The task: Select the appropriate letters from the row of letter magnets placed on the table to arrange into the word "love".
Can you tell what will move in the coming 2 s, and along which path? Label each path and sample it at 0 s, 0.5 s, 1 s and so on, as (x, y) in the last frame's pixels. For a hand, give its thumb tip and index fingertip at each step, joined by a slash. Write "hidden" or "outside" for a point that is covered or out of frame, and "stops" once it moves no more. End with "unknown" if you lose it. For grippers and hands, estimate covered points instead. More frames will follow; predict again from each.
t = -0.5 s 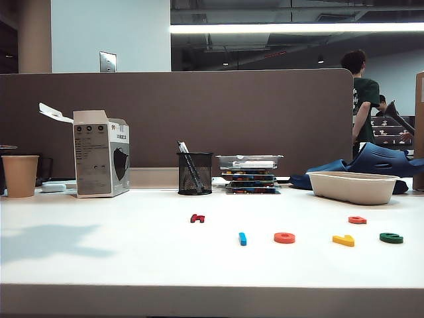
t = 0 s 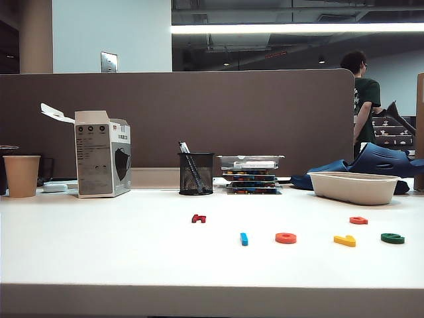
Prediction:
human hand on the right: outside outside (356, 140)/(355, 145) (369, 140)/(369, 145) (380, 140)/(380, 145)

